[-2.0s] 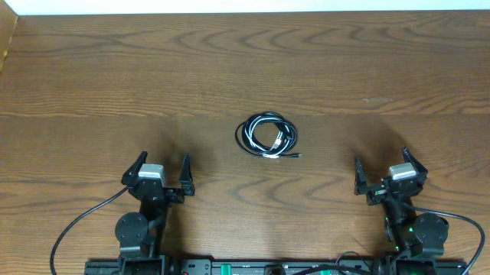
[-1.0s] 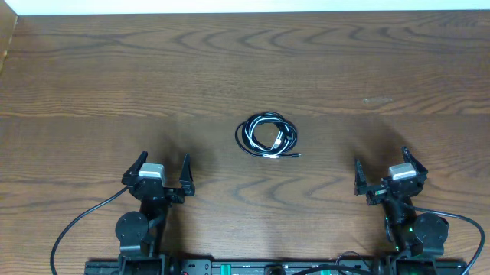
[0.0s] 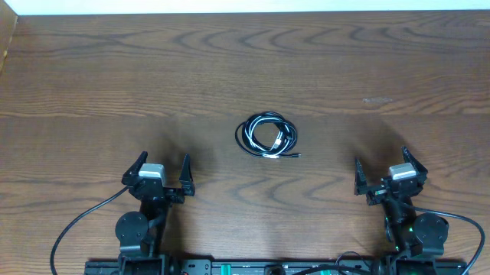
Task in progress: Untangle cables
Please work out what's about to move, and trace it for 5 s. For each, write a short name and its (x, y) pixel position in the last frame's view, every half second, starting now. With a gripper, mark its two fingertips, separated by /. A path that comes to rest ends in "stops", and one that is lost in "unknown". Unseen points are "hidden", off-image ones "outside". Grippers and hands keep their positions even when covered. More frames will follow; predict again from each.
robot's left gripper: (148, 153)/(188, 157) (148, 153)/(188, 157) (155, 153)/(194, 160) (158, 154)/(196, 161) (157, 133)/(195, 139) (157, 109)/(194, 113) (159, 109)/(195, 109) (188, 118)/(220, 116) (229, 134)/(249, 127) (231, 133)/(251, 125) (237, 139)/(248, 133)
robot's right gripper: (355, 158)/(398, 148) (355, 159)/(397, 148) (343, 159)/(381, 144) (338, 134)/(373, 117) (338, 128)/(371, 109) (339, 117)/(372, 98) (319, 110)/(349, 89) (322, 100)/(349, 91) (336, 94)/(358, 93) (324, 104)/(344, 104) (323, 105)/(344, 105)

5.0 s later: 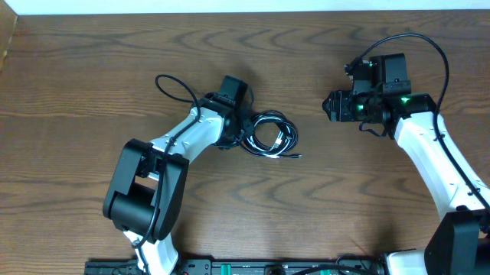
black cable: (269, 135) (278, 131) (263, 115) (262, 109) (271, 105) (311, 105) (304, 118) (273, 129) (274, 130) (275, 129) (277, 128)
white cable: (269, 137) (278, 133) (262, 119) (261, 112) (271, 107) (312, 102) (305, 115) (273, 127) stops
robot's left gripper: (237, 139)/(248, 133) (257, 130)/(258, 130) (270, 99)/(271, 98) (264, 84)/(265, 83) (271, 78)/(271, 77) (239, 77)/(240, 76) (217, 94)/(218, 93) (216, 95)/(219, 93) (241, 101)/(247, 98) (265, 120)/(271, 116) (265, 131)/(271, 128)
robot's right gripper: (323, 105)/(344, 105) (312, 106)/(333, 105) (302, 101)/(320, 100) (285, 101)/(303, 94) (273, 103)/(278, 100) (316, 108)/(316, 108) (318, 118)/(318, 118) (287, 122)/(303, 119) (289, 123)/(304, 120) (295, 126)/(299, 125) (293, 126)/(297, 126)

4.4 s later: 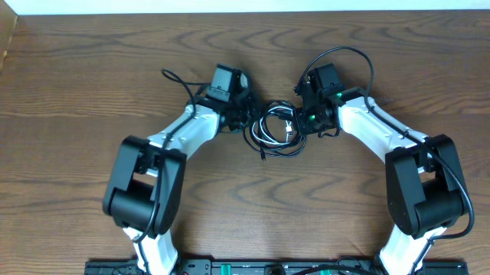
black cable: (275, 130) (277, 128) (279, 126) (281, 125) (280, 125) (281, 127) (282, 128) (283, 129) (283, 129) (284, 128) (287, 128)
robot's left gripper: (261, 114)/(267, 110) (265, 131)/(271, 127) (264, 133)/(270, 130) (264, 134)/(270, 131) (264, 133)/(270, 130) (264, 133)/(270, 130) (264, 133)/(270, 130) (264, 133)/(270, 130) (264, 136)/(269, 134) stops
robot's right gripper: (294, 126)/(300, 125) (296, 126)/(296, 126) (291, 125)/(291, 125) (342, 106)/(342, 106) (300, 97)/(316, 95) (294, 106)/(302, 103) (310, 97)/(310, 97) (332, 112)/(341, 113) (290, 108)/(309, 98) (301, 103)/(301, 103) (329, 107)/(329, 107)

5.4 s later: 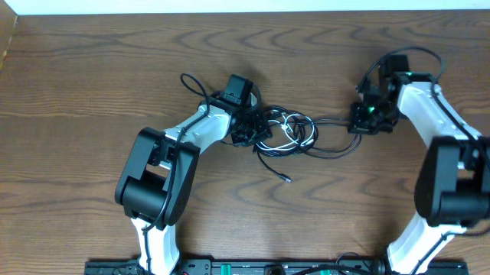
black cable: (297, 137) (296, 139) (296, 139) (296, 139) (290, 125) (283, 108) (286, 112) (283, 110) (279, 92) (266, 86) (253, 80)
white cable: (286, 133) (282, 133) (282, 133) (282, 133) (279, 122) (275, 108) (279, 113) (276, 112) (273, 98) (260, 95) (248, 92)
robot's left gripper: (265, 138)/(270, 136) (262, 124)/(268, 122) (254, 113)/(262, 112) (252, 113)/(260, 111) (252, 113)/(260, 111) (257, 102)/(269, 100) (262, 93)/(282, 91) (270, 66)/(290, 65) (272, 45)/(273, 45) (258, 68)/(259, 68) (254, 32)/(255, 31)
robot's right gripper: (350, 131)/(350, 131) (335, 118)/(352, 121) (305, 117)/(325, 111) (320, 130)/(336, 122) (317, 124)/(317, 124) (298, 83)/(298, 83) (296, 85)/(296, 85) (289, 89)/(289, 89) (311, 80)/(311, 80) (325, 87)/(325, 87) (310, 92)/(324, 91)

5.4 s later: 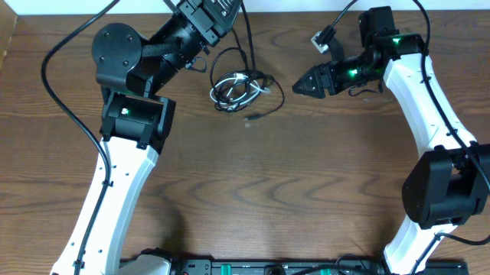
black cable: (242, 75) (243, 81) (243, 86) (250, 84) (259, 78) (260, 74) (263, 83) (268, 101) (271, 116) (268, 120) (265, 124)
white cable: (238, 89) (239, 97) (239, 104) (263, 110) (294, 117) (319, 113) (329, 109) (328, 111) stops
robot's left gripper: outside outside outside outside outside outside outside outside (165, 53)/(166, 52) (178, 70)/(179, 69) (175, 70)/(176, 70)
robot's right gripper: (293, 87)/(305, 83) (265, 80)/(277, 76) (234, 90)/(252, 85) (256, 89)/(273, 88) (297, 95)/(315, 98) (311, 103)/(340, 107) (338, 109)/(369, 116) (337, 71)/(354, 71) (310, 77)/(328, 75) (312, 101)/(333, 103) (319, 107)/(345, 111)

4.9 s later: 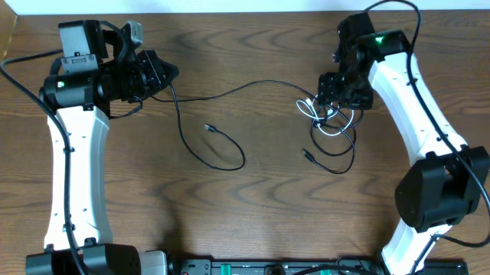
black cable: (265, 124) (264, 123) (276, 125) (278, 120) (254, 113) (256, 122) (260, 125) (263, 126) (263, 125) (273, 136) (289, 142)
white cable: (327, 113) (322, 113) (336, 116) (342, 110) (310, 100) (309, 111) (308, 115) (309, 117) (308, 118) (307, 143) (305, 145)
robot's left gripper: (176, 70)/(177, 70) (175, 70)/(176, 70) (175, 70)/(176, 69) (172, 69)/(173, 68) (172, 69)/(173, 68) (173, 72)/(179, 68) (205, 86)/(231, 75) (240, 98)/(269, 92) (205, 98)/(241, 95) (257, 94)/(282, 94) (276, 112)/(296, 110)
robot's right gripper: (319, 103)/(346, 106) (316, 121)/(339, 126) (344, 135)/(344, 135) (334, 104)/(334, 104) (312, 88)/(312, 88) (298, 99)/(298, 99) (302, 100)/(302, 100) (308, 100)/(308, 100) (306, 101)/(321, 102) (318, 104)/(340, 105) (319, 104)/(341, 105)

